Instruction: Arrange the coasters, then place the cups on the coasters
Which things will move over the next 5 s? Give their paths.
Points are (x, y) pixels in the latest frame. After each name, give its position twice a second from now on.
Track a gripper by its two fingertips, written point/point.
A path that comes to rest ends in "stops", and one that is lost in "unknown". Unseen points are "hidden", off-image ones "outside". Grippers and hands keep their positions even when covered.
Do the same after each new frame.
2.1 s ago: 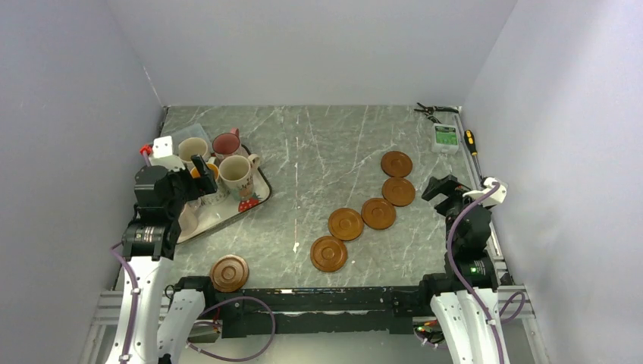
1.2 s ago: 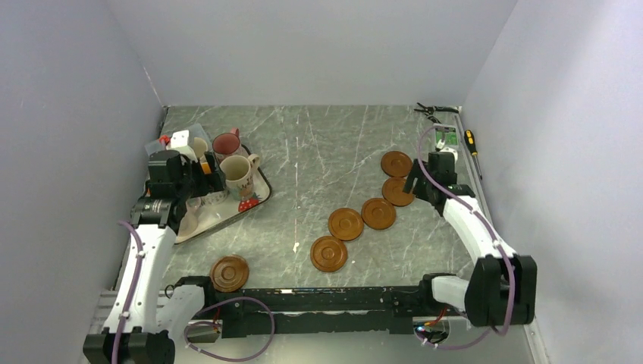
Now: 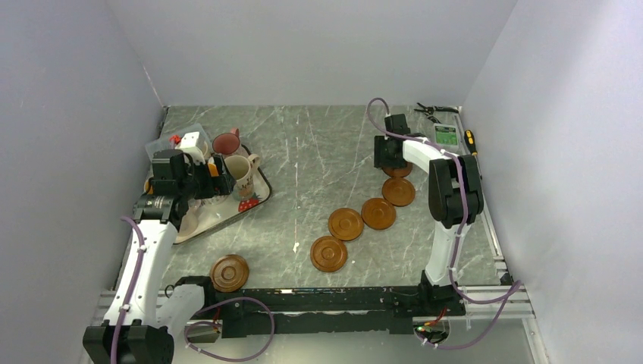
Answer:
brown wooden coaster: (397, 165) (396, 165) (353, 164) (338, 162) (324, 159) (320, 159) stops
brown wooden coaster: (398, 191) (398, 191) (398, 191) (398, 191) (398, 191) (398, 191) (398, 191) (391, 188) (371, 178) (350, 168) (347, 166)
robot's left gripper: (208, 183)/(235, 180) (208, 183)/(235, 180) (209, 184)/(235, 181) (211, 185)/(236, 182) (201, 181)/(229, 177) (193, 161)/(223, 156) (191, 153)/(220, 147) (194, 153)/(223, 148) stops
robot's right gripper: (378, 166)/(394, 167) (378, 163)/(390, 163) (337, 166)/(347, 164) (306, 160)/(315, 159) (311, 146)/(336, 141) (382, 170)/(409, 174) (381, 185)/(402, 188) (379, 184)/(394, 187) (351, 176)/(365, 177) (331, 162)/(343, 165) (327, 160)/(343, 162)

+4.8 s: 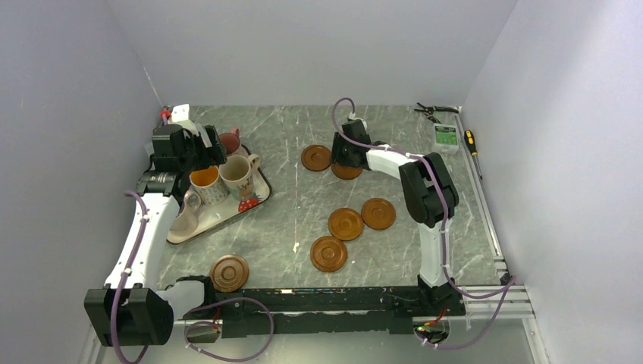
brown wooden coaster: (378, 213) (378, 213) (378, 213) (378, 213) (379, 209) (382, 197) (381, 182) (379, 176) (376, 169) stops
robot's left gripper: (196, 154)/(224, 149) (198, 154)/(225, 149) (205, 154)/(232, 149) (206, 154)/(233, 149) (206, 155)/(233, 150) stops
robot's right gripper: (329, 161)/(342, 163) (330, 142)/(350, 143) (352, 191)/(374, 195) (354, 203)/(375, 209) (360, 198)/(378, 206) (364, 182)/(381, 190) (363, 166)/(380, 175) (358, 159)/(374, 167) (355, 159)/(372, 166) (366, 159)/(388, 163) (344, 213)/(367, 209)

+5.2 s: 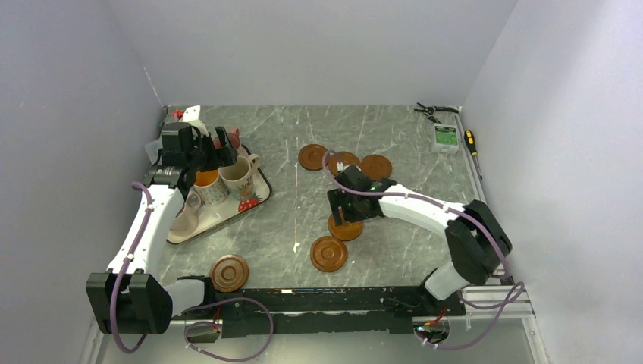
brown wooden coaster: (346, 224) (345, 224) (336, 217) (315, 197) (306, 188) (303, 184) stops
robot's right gripper: (336, 222)/(358, 217) (325, 226)/(344, 221) (313, 218)/(331, 214) (291, 198)/(308, 194) (284, 186)/(301, 183) (280, 184)/(299, 181) (277, 182)/(300, 174) (310, 244)/(334, 233) (309, 260)/(333, 250) (310, 264)/(328, 256) (315, 247)/(332, 242)

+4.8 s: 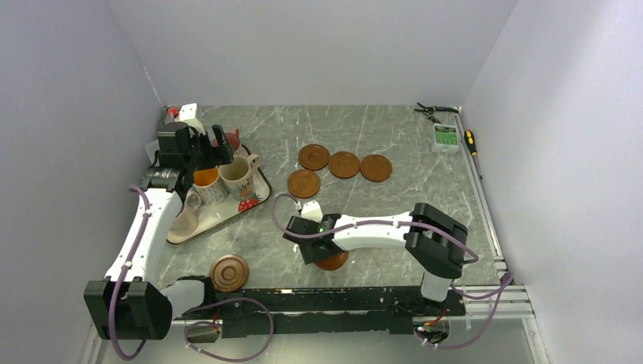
brown wooden coaster: (331, 252) (342, 227) (338, 205) (336, 200) (335, 195) stops
brown wooden coaster: (229, 272) (229, 272) (229, 272) (229, 272) (229, 272) (229, 272) (229, 272) (229, 272) (229, 273) (260, 263) (309, 257)
robot's right gripper: (312, 256)/(328, 249) (326, 223)/(341, 221) (322, 199)/(337, 198) (321, 191)/(335, 191) (321, 188)/(335, 187) (323, 190)/(340, 189) (263, 234)/(286, 220) (243, 259)/(265, 241) (241, 263)/(262, 245) (274, 257)/(297, 243) (325, 251)/(352, 241)

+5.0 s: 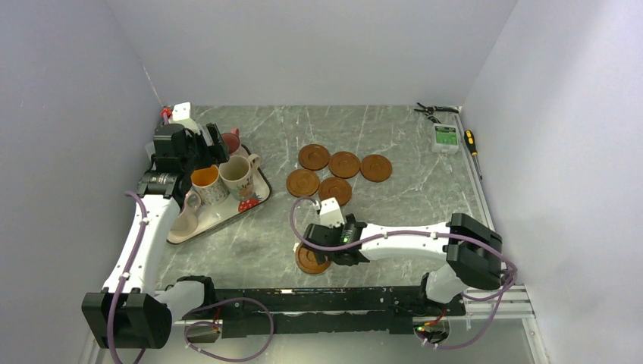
brown wooden coaster: (313, 256) (313, 256) (316, 254) (339, 247) (364, 230) (367, 214) (370, 202) stops
robot's right gripper: (324, 251)/(351, 240) (295, 258)/(315, 248) (295, 264)/(312, 255) (325, 250)/(342, 245) (352, 222)/(368, 225) (360, 200)/(375, 205) (358, 191)/(372, 196) (357, 188)/(371, 193) (357, 187)/(371, 191) (357, 190)/(373, 194) (340, 194)/(366, 193)

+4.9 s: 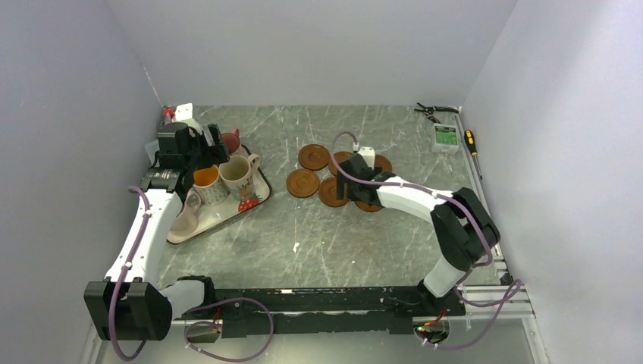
robot's right gripper: (343, 193)/(369, 193) (338, 191)/(363, 190) (339, 189)/(365, 188) (342, 189)/(367, 188) (344, 190)/(370, 190) (324, 177)/(352, 175) (308, 178)/(334, 173) (305, 184)/(330, 177) stops

